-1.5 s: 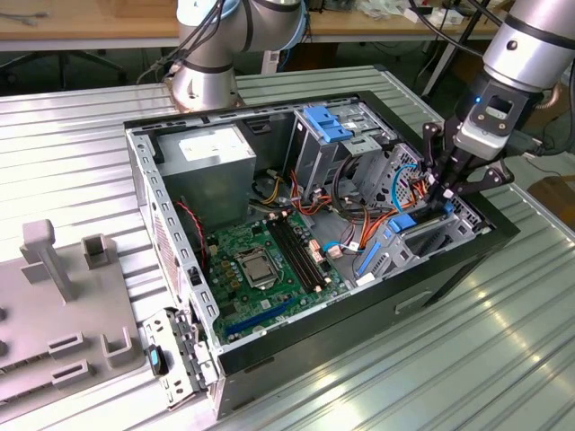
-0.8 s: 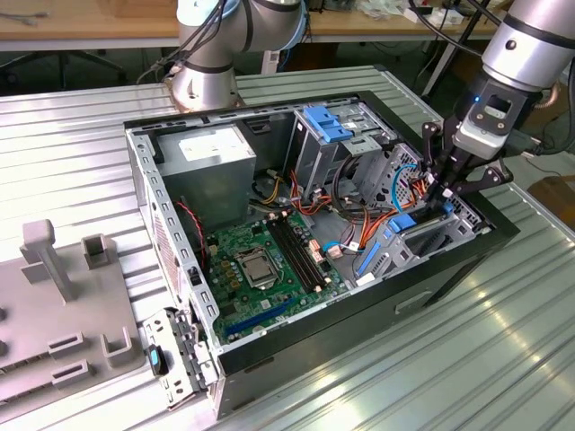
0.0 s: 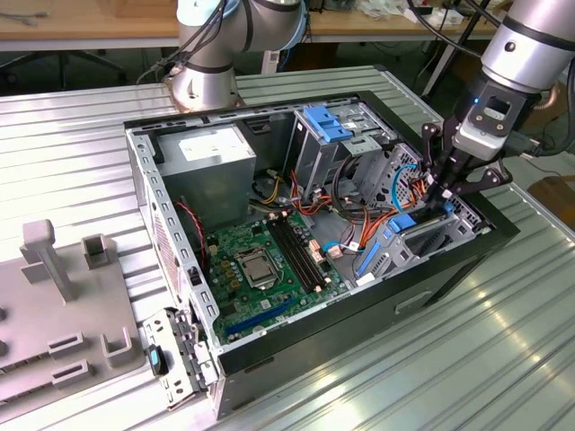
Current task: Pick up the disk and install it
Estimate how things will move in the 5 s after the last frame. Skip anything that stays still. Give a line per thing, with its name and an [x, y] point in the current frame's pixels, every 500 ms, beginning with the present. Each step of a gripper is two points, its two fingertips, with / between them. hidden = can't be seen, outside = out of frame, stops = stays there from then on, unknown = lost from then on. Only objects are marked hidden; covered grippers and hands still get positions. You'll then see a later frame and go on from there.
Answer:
gripper: [433, 201]/[430, 198] [434, 201]/[430, 198] [433, 201]/[430, 198] [432, 202]/[429, 199] [431, 204]/[428, 201] [431, 205]/[427, 201] [432, 206]/[426, 200] [439, 192]/[437, 190] stops

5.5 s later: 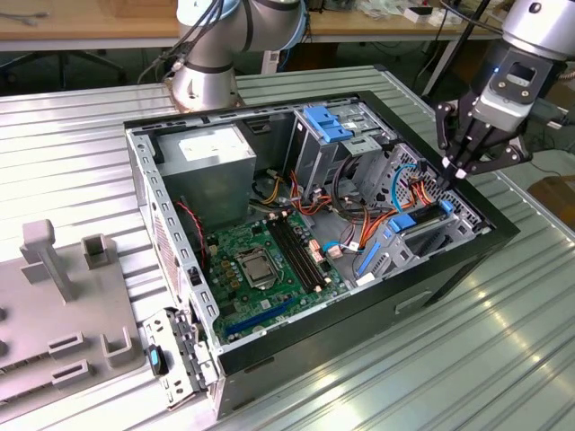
gripper: [445, 182]/[444, 182] [452, 187]/[452, 187] [455, 184]/[454, 184] [449, 174]/[449, 174] [441, 166]/[441, 166] [436, 157]/[435, 157] [434, 157]/[433, 157] [425, 153]/[425, 153] [423, 150]/[423, 150] [430, 151]/[429, 151] [430, 151]/[429, 151]

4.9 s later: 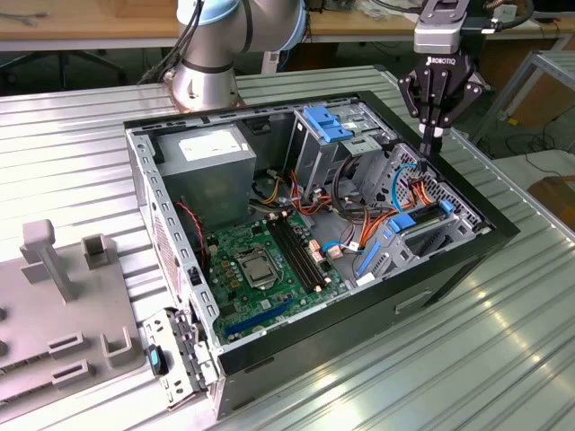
gripper: [430, 151]/[429, 151] [430, 152]/[429, 151] [434, 153]/[425, 151] [436, 157]/[419, 152] [434, 161]/[413, 154] [428, 160]/[408, 154] [428, 161]/[408, 156] [431, 162]/[411, 157] stops

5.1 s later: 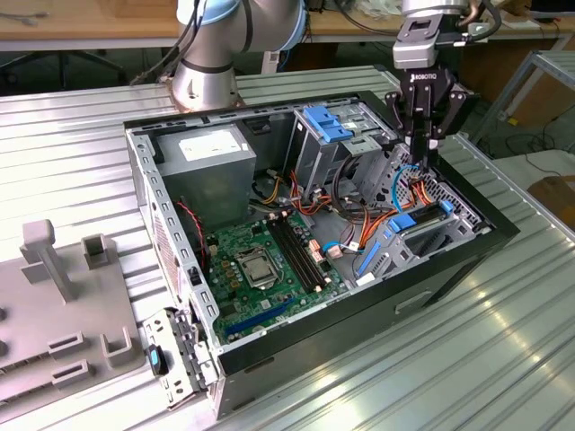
gripper: [430, 164]/[415, 161] [429, 165]/[417, 162] [430, 165]/[418, 163] [430, 166]/[418, 163] [426, 166]/[423, 165] [429, 169]/[425, 169] [429, 175]/[425, 174] [428, 182]/[425, 181] [427, 189]/[423, 187] [418, 187]/[415, 186] [416, 186]/[412, 184]

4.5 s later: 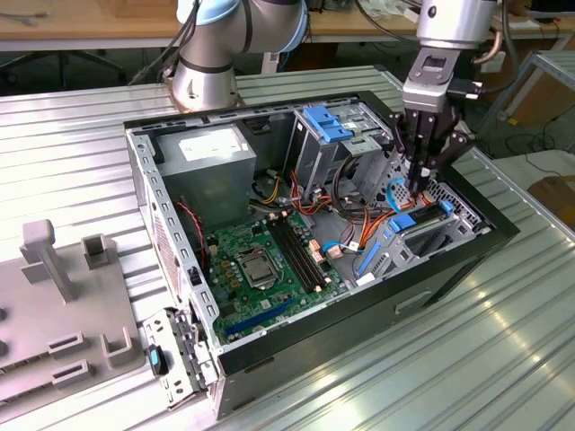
gripper: [418, 187]/[415, 186] [416, 186]/[412, 184] [417, 185]/[414, 183] [416, 186]/[413, 184] [414, 186]/[411, 184] [413, 186]/[410, 184] [414, 187]/[411, 184] [416, 186]/[413, 183] [424, 194]/[420, 192] [426, 198]/[423, 195] [428, 200]/[425, 197]

